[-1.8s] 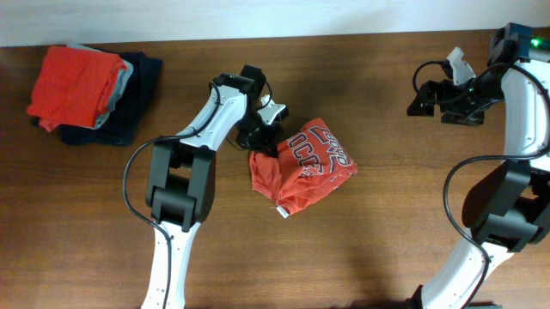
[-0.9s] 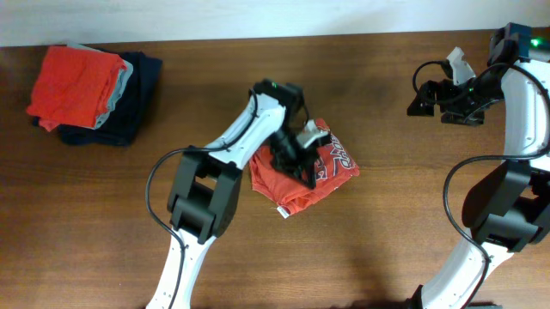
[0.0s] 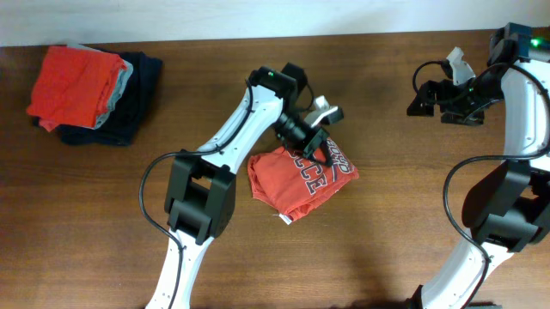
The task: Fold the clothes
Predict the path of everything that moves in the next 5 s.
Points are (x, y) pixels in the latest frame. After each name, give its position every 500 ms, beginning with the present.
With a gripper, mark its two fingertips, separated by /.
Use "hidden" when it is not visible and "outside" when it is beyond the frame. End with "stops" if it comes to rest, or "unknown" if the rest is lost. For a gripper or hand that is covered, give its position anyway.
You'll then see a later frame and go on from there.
robot's left gripper: (332, 163)/(332, 163) (346, 175)/(346, 175) (346, 190)/(346, 190) (347, 132)/(347, 132) (323, 147)/(323, 147) (321, 123)/(321, 123) (285, 140)/(285, 140) (274, 160)/(274, 160) (260, 135)/(260, 135) (255, 167)/(255, 167) (260, 179)/(260, 179)

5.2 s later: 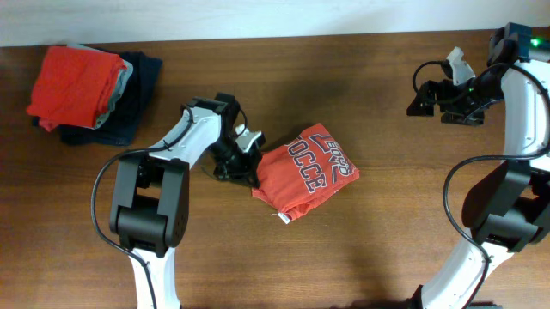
robot's left gripper: (257, 185)/(257, 185) (275, 185)/(275, 185) (286, 204)/(286, 204) (290, 199)/(290, 199) (316, 181)/(316, 181) (320, 190)/(320, 190) (347, 168)/(347, 168) (343, 156)/(343, 156) (316, 128)/(316, 128) (303, 132)/(305, 132) (238, 119)/(271, 129)

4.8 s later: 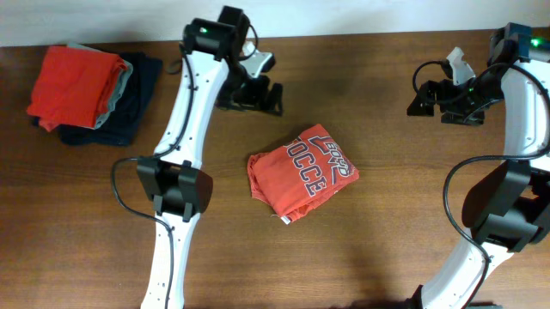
red soccer T-shirt: (302, 173) (302, 173) (302, 173) (302, 173) (304, 173) (308, 174) (304, 152) (291, 135) (268, 124) (224, 98) (180, 79)
robot's left gripper: (246, 109)/(280, 115) (236, 135)/(267, 148) (253, 146)/(278, 159) (251, 154)/(278, 166) (265, 168)/(292, 182) (277, 178)/(282, 181) (282, 166)/(285, 167) (273, 137)/(277, 140) (253, 128)/(257, 131) (204, 103)/(209, 105) (163, 87)/(168, 90)

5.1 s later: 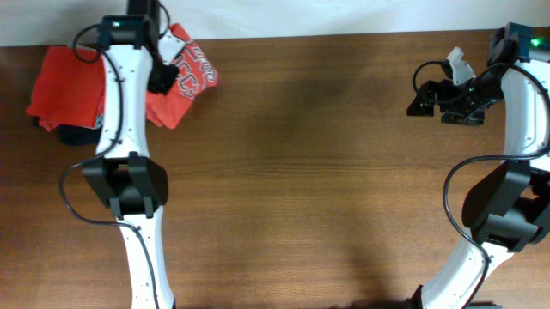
red soccer T-shirt: (172, 76) (112, 62) (81, 62) (77, 68) (70, 75) (60, 81) stops
robot's left gripper: (154, 85)/(159, 88) (88, 76)/(95, 77) (54, 76)/(61, 76) (58, 84)/(64, 85) (22, 90)/(49, 89) outside/(27, 69) (44, 49)/(44, 49) (75, 49)/(75, 49) (87, 33)/(87, 33) (125, 48)/(125, 48) (98, 65)/(98, 65)

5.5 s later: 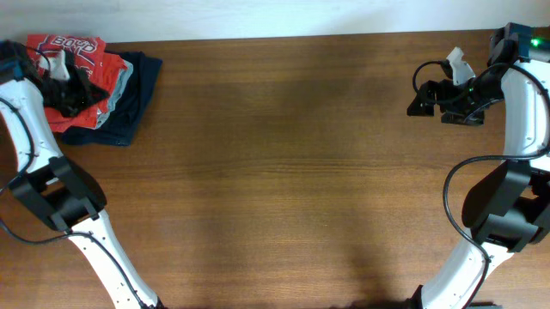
robot's left gripper: (109, 94)/(109, 94) (116, 96)/(116, 96) (127, 41)/(127, 41) (152, 47)/(185, 33) (157, 47)/(191, 34) stops
robot's right gripper: (408, 112)/(440, 119) (408, 112)/(440, 119) (408, 112)/(440, 119) (408, 112)/(440, 119) (408, 112)/(440, 119) (401, 112)/(434, 118) (369, 106)/(405, 98) (363, 117)/(409, 82) (407, 242)/(468, 193) (389, 196)/(445, 173) (379, 186)/(428, 170)

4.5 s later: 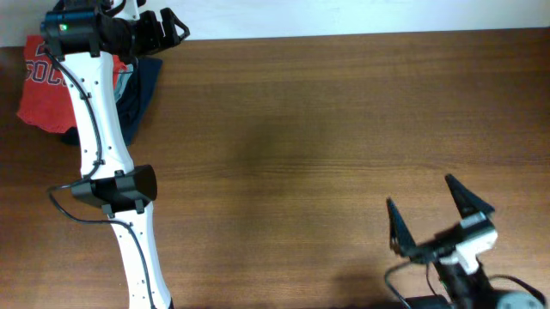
robot's left gripper: (157, 47)/(191, 34) (157, 47)/(191, 34) (157, 47)/(191, 34) (157, 47)/(191, 34) (157, 47)/(191, 34) (157, 47)/(191, 34) (133, 18)/(176, 8) (128, 64)/(176, 54) (139, 106)/(183, 100) (152, 154)/(191, 151) (155, 194)/(193, 189)
robot's right gripper: (389, 196)/(445, 173) (379, 186)/(428, 170) (379, 185)/(421, 178) (380, 188)/(422, 185) stops

